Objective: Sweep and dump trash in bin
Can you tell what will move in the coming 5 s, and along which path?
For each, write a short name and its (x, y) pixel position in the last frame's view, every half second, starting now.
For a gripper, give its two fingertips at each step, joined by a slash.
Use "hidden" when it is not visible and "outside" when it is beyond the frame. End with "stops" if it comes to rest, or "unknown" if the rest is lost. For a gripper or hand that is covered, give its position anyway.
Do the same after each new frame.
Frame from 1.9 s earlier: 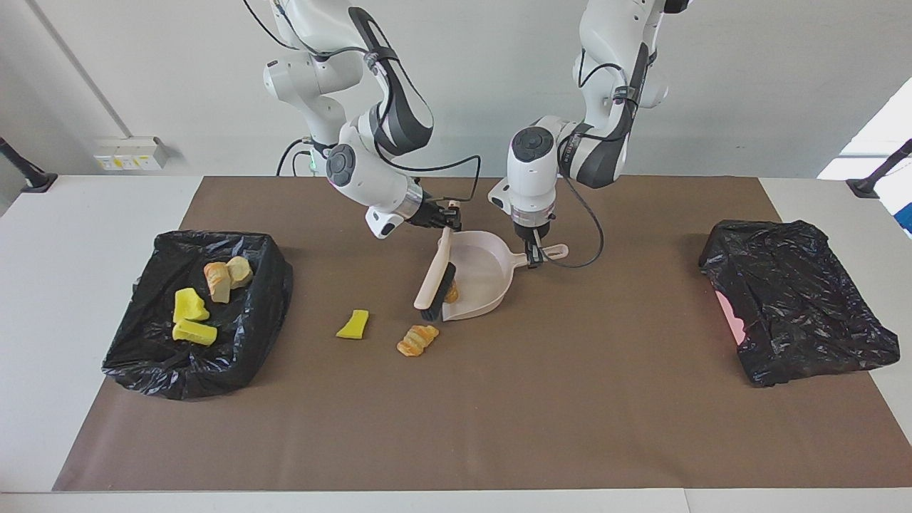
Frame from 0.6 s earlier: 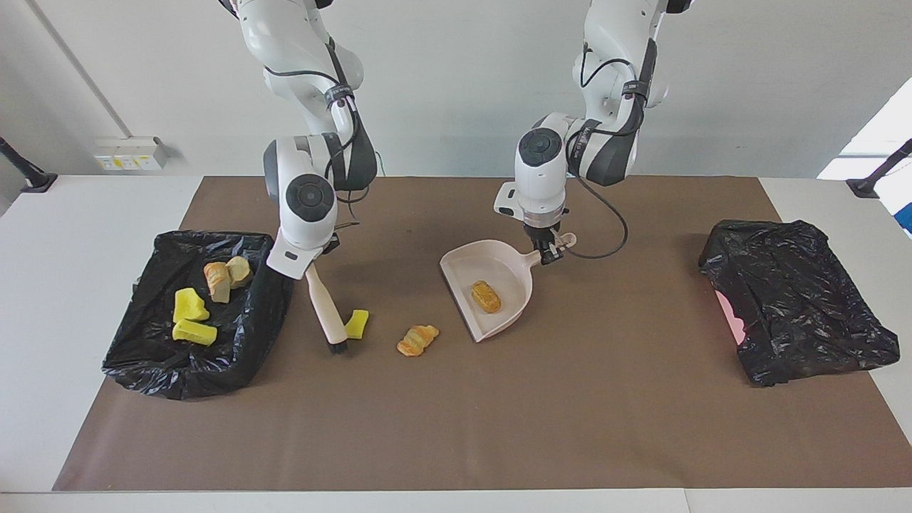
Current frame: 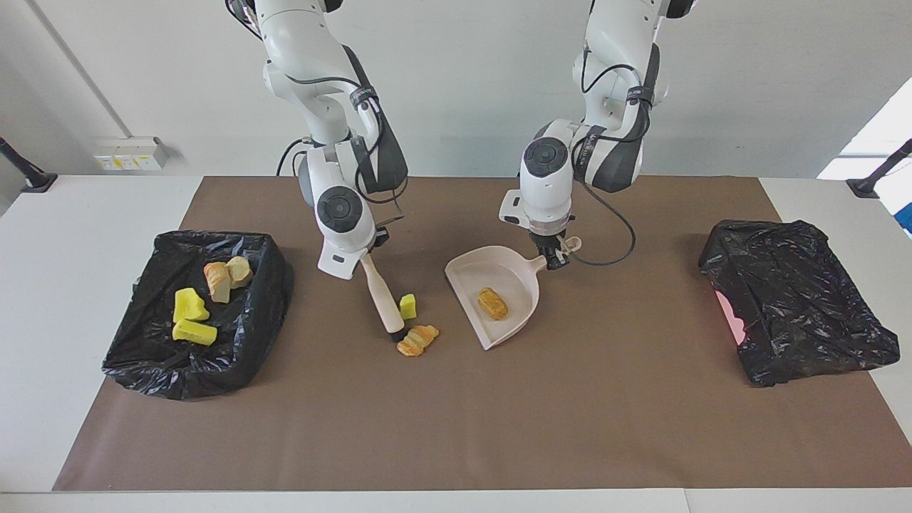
pink dustpan: (496, 292) (496, 292) (496, 292) (496, 292) (496, 292) (497, 291) (501, 289) (522, 285) (643, 276) (759, 261) (830, 251)
beige hand brush with black bristles: (382, 294) (441, 270) (422, 273) (396, 319) (429, 304) (453, 283) (447, 258) (430, 215) (441, 199) (450, 201) (452, 203)
yellow sponge wedge: (408, 306) (468, 280) (481, 268) (482, 268) (482, 268) (486, 267) (495, 265) (516, 260) (632, 249) (739, 236) (799, 230)
striped croissant piece: (418, 339) (429, 342) (429, 342) (430, 342) (460, 316) (485, 295) (494, 287) (513, 283) (635, 273) (752, 259) (816, 252)
golden-brown bread roll: (492, 304) (493, 301) (493, 301) (493, 301) (497, 297) (507, 291) (519, 285) (540, 283) (665, 271) (782, 251) (848, 239)
robot's left gripper: (544, 257)/(550, 267) (544, 257)/(550, 267) (544, 257)/(550, 267) (544, 257)/(550, 267) (544, 257)/(550, 267) (544, 257)/(551, 267) (550, 260)/(556, 270) (578, 262)/(582, 274) (689, 248)/(697, 259) (811, 218)/(826, 227) (887, 196)/(905, 203)
robot's right gripper: (358, 254)/(368, 250) (421, 230)/(431, 226) (410, 228)/(420, 225) (371, 271)/(382, 268) (400, 274)/(410, 270) (437, 235)/(446, 230) (434, 208)/(445, 206) (422, 161)/(433, 160) (440, 156)/(450, 156) (446, 162)/(456, 162) (450, 167)/(459, 167)

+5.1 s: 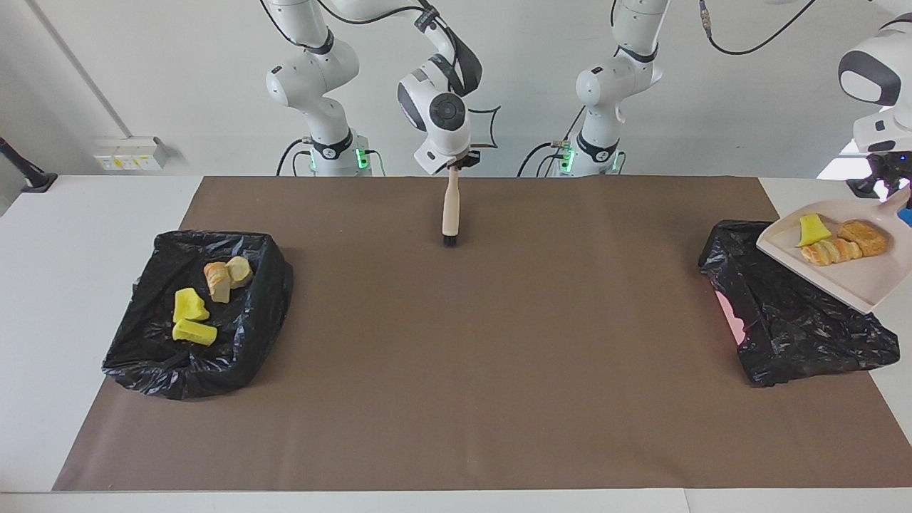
pink dustpan: (846, 249) (860, 248) (866, 245) (805, 256) (733, 272) (676, 285) (580, 312) (503, 337) (460, 352) (453, 350) (450, 349)
yellow sponge wedge: (812, 229) (793, 245) (787, 254) (793, 254) stops
striped croissant piece: (829, 251) (801, 282) (784, 301) stops
golden-brown bread roll: (862, 237) (821, 262) (797, 279) stops
robot's left gripper: (909, 197)/outside outside outside (903, 185)/outside (790, 212)/(806, 221) (661, 232)/(676, 237) (557, 256)/(572, 259) (490, 279)/(504, 280) (455, 295)/(469, 295) (448, 295)/(462, 296) (446, 293)/(460, 294)
robot's right gripper: (450, 169)/(460, 169) (452, 176)/(461, 176) (451, 180)/(460, 180) (447, 182)/(458, 181) (430, 193)/(463, 192) (399, 218)/(436, 218) (353, 234)/(394, 238) (308, 219)/(354, 222) (249, 194)/(297, 201) (204, 177)/(253, 184) (186, 175)/(234, 183)

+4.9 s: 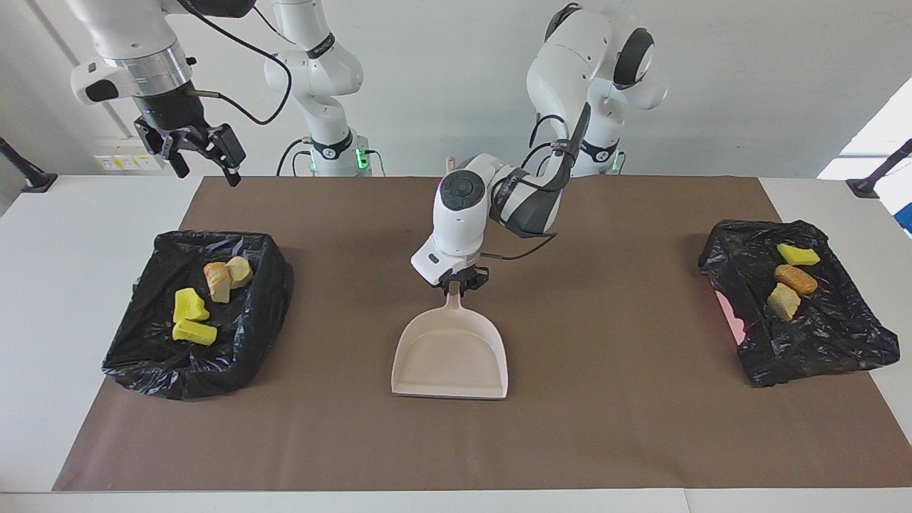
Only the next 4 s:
robot's left gripper: (447, 293)/(460, 294) (445, 281)/(480, 283) (543, 236)/(587, 238) (663, 198)/(712, 203) (717, 142)/(770, 148) (727, 131)/(782, 137) (717, 131)/(771, 137) stops

